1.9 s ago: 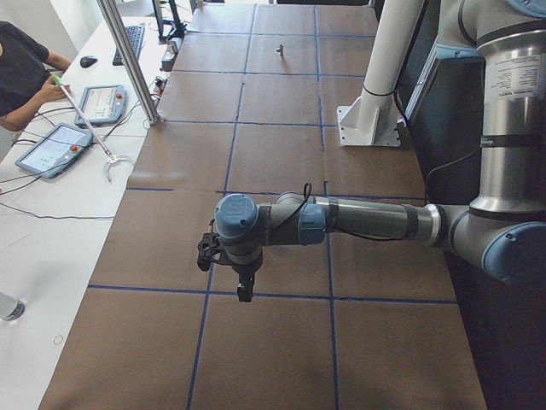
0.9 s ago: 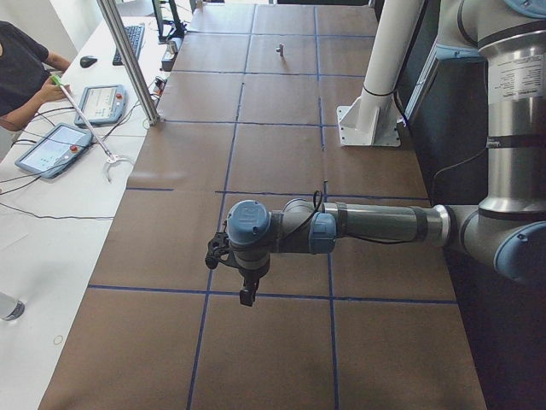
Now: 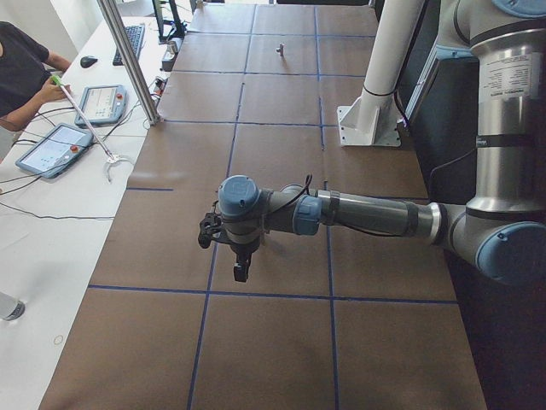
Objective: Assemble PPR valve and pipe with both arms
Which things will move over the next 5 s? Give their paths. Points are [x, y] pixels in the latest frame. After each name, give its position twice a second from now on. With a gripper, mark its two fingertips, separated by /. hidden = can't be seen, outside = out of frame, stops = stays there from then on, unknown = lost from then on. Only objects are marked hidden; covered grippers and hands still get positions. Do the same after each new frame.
white and brass PPR valve: [259, 230] [259, 230] [259, 230] [259, 230] [259, 230] [259, 230] [259, 228] [258, 225] [259, 207] [263, 173] [266, 140]
robot's left gripper: [245, 277]/[252, 248] [251, 247]/[256, 221] [262, 231]/[265, 208] [259, 235]/[263, 212] [260, 232]/[263, 210] [260, 232]/[262, 212] [260, 231]/[262, 215] [261, 227]/[262, 219] [254, 204]/[255, 196] [264, 153]/[264, 146] [273, 123]/[274, 118]

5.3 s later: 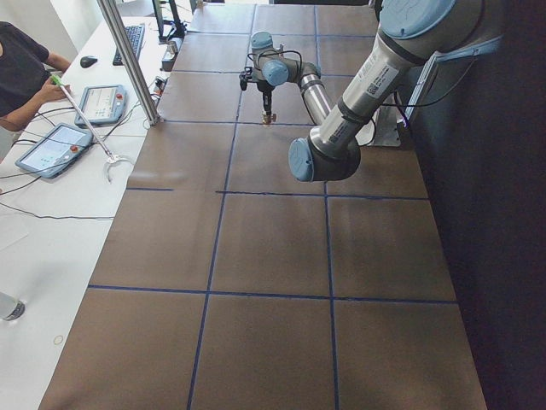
robot's left gripper: [270, 115]/[270, 109] [272, 112]/[272, 107] [275, 112]/[275, 107] [275, 114]/[275, 109] [275, 114]/[275, 102] [273, 107]/[273, 92] [269, 108]/[269, 93] [268, 114]/[267, 97] stops
robot's right gripper: [276, 4]/outside [276, 5]/outside [276, 5]/outside [276, 5]/outside [276, 5]/outside [280, 11]/[274, 5] [280, 24]/[277, 19] [282, 40]/[280, 34] [284, 48]/[282, 41] [283, 50]/[282, 44] [283, 50]/[282, 46]

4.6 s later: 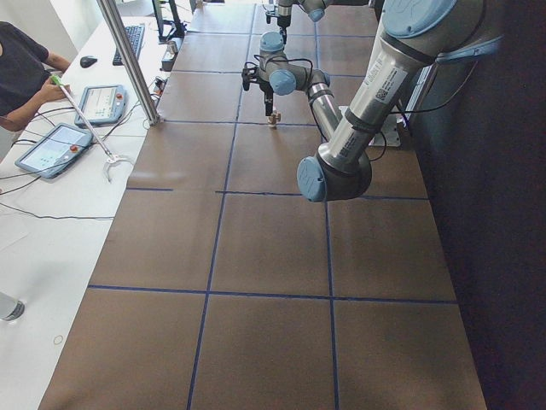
small metal pipe fitting: hidden hidden hidden hidden hidden hidden [261, 72] [256, 85] [253, 92] hidden hidden
robot's left gripper: [269, 116]/[268, 99] [269, 116]/[268, 99] [269, 115]/[268, 98] [269, 114]/[268, 97] [269, 121]/[268, 104] [267, 137]/[267, 119] [265, 157]/[267, 139] [265, 172]/[268, 155] [267, 177]/[270, 160] stops
robot's right gripper: [283, 50]/[282, 44] [283, 49]/[282, 46] [283, 49]/[282, 47] [282, 49]/[281, 46] [275, 49]/[275, 48] [265, 62]/[266, 61] [262, 75]/[264, 73] [257, 86]/[260, 84] [257, 97]/[260, 95] [266, 101]/[270, 98] [269, 101]/[272, 98]

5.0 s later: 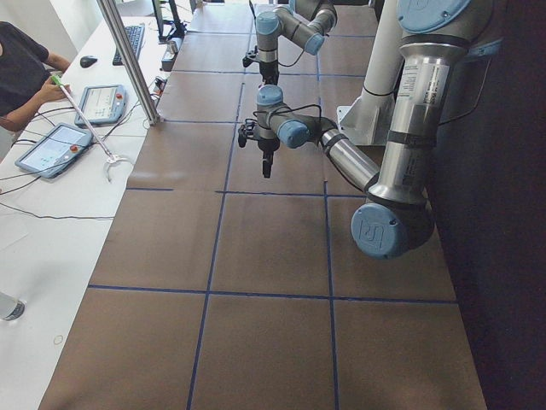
robot's left gripper: [268, 178]/[270, 160] [268, 177]/[270, 160] [268, 177]/[270, 160] [268, 177]/[270, 160] [268, 177]/[270, 160] [268, 177]/[270, 160] [268, 176]/[270, 159] [268, 175]/[270, 158] [268, 177]/[270, 160] [261, 187]/[266, 169] [248, 214]/[257, 193]
robot's right gripper: [269, 101]/[272, 98] [271, 103]/[274, 99] [271, 103]/[274, 99] [272, 103]/[275, 99] [272, 103]/[275, 99] [272, 103]/[275, 99] [273, 104]/[276, 100] [271, 105]/[278, 95] [275, 90]/[283, 80] [273, 60]/[278, 51] [270, 38]/[272, 29]

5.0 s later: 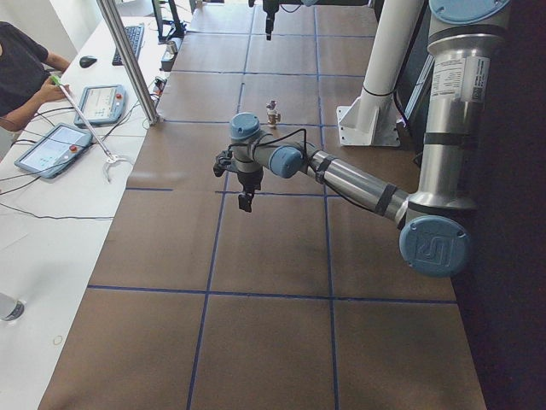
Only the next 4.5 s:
robot's left gripper: [249, 211]/[258, 191] [233, 253]/[245, 229] [228, 285]/[241, 257] [233, 291]/[243, 263] [229, 287]/[240, 258] [222, 284]/[234, 256] [221, 283]/[234, 255] [222, 276]/[236, 249] stops
robot's right gripper: [270, 40]/[272, 31] [269, 20]/[269, 11] [273, 6]/outside stops

